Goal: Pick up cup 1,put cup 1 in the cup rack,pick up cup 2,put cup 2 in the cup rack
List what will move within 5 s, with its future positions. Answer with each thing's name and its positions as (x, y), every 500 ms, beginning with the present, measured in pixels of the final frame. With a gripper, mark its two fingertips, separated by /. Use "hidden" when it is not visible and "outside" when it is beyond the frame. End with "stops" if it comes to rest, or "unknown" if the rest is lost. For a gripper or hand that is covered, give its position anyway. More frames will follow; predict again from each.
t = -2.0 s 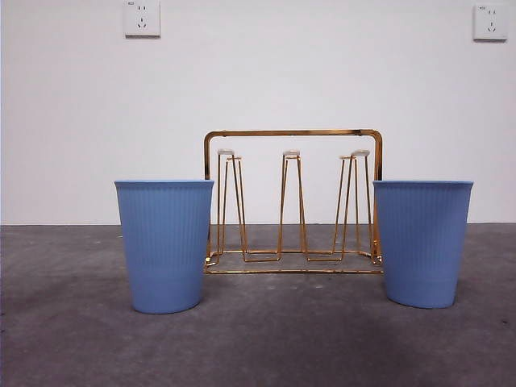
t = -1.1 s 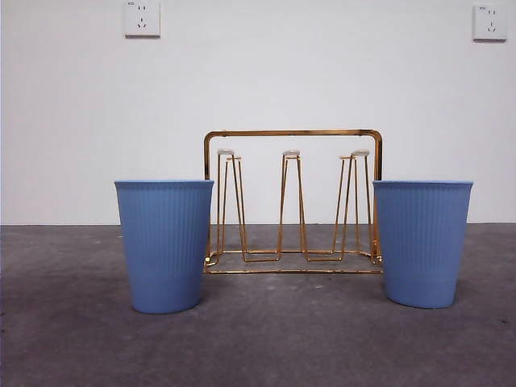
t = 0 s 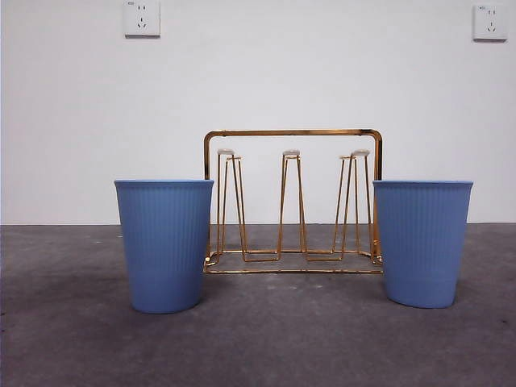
blue ribbed cup: (422, 240) (422, 240) (422, 240) (421, 237) (412, 176) (387, 12) hidden hidden hidden hidden hidden
right gripper: outside (459, 85)/(514, 107) (411, 181)/(480, 197) (440, 219)/(467, 225) (451, 157)/(463, 161) outside outside outside outside outside outside

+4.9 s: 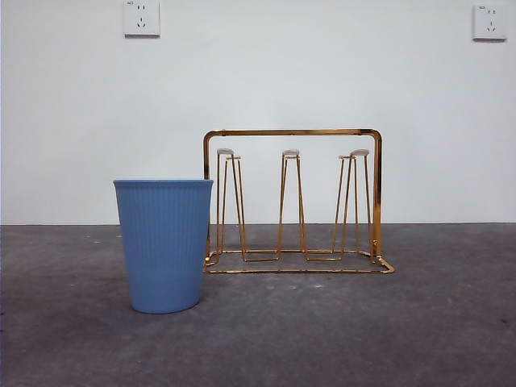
blue ribbed cup: hidden hidden hidden hidden hidden hidden (384, 25) (374, 71) (368, 87) (368, 102) (367, 126)
left gripper: outside outside outside outside outside outside (345, 44)/(413, 31) (344, 80)/(408, 70) (338, 95)/(402, 87) (339, 112)/(401, 105) (339, 135)/(400, 130)

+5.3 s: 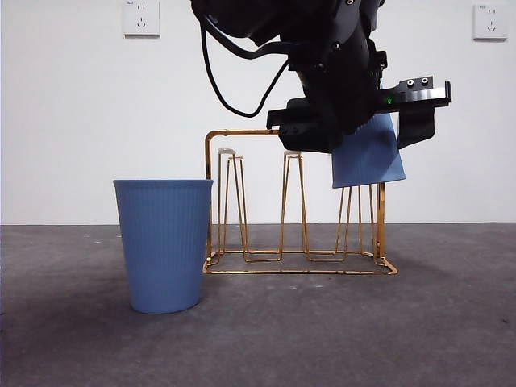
blue ribbed cup: (366, 143) (368, 190) (370, 198) (374, 198) (368, 197) (363, 196) stops
blue ribbed cup: (164, 243) (164, 243) (164, 243) (164, 243) (164, 243) (164, 243) (164, 243) (164, 243) (164, 243) (169, 242) (168, 125)
left gripper: (337, 151)/(398, 147) (340, 195)/(402, 196) (340, 208)/(403, 207) (342, 231)/(421, 229) (338, 215)/(426, 208) (326, 121)/(418, 94) outside outside outside outside outside
right gripper: outside outside outside outside outside outside outside (217, 65)/(256, 94) (184, 119)/(239, 142) (189, 206)/(219, 215) (200, 130)/(206, 133)

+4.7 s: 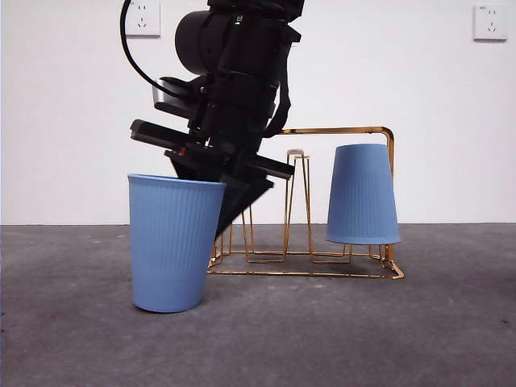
blue ribbed cup: (173, 241) (166, 86) hidden hidden hidden hidden hidden hidden (212, 10) (220, 39) (226, 85)
left gripper: outside outside outside outside outside outside outside outside outside (203, 60)/(262, 56) (202, 78)/(260, 77)
right gripper: (207, 238)/(214, 240) (198, 94)/(204, 98) outside outside outside outside outside outside outside outside outside

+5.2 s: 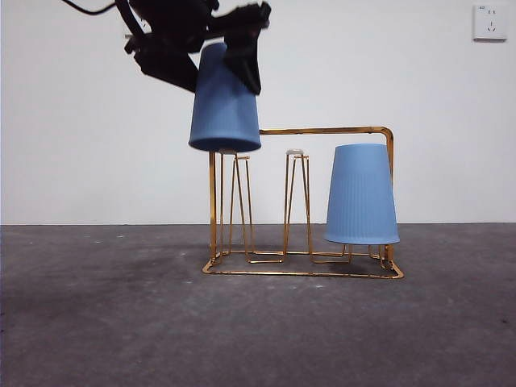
blue ribbed cup: (226, 101) (232, 149) (236, 183) (231, 193) (230, 193) stops
left gripper: (202, 93)/(258, 94) (211, 140)/(265, 144) (213, 172)/(267, 179) (207, 184)/(263, 191) (193, 209)/(256, 212) (160, 148)/(228, 122) (132, 65)/(202, 10) outside outside outside outside

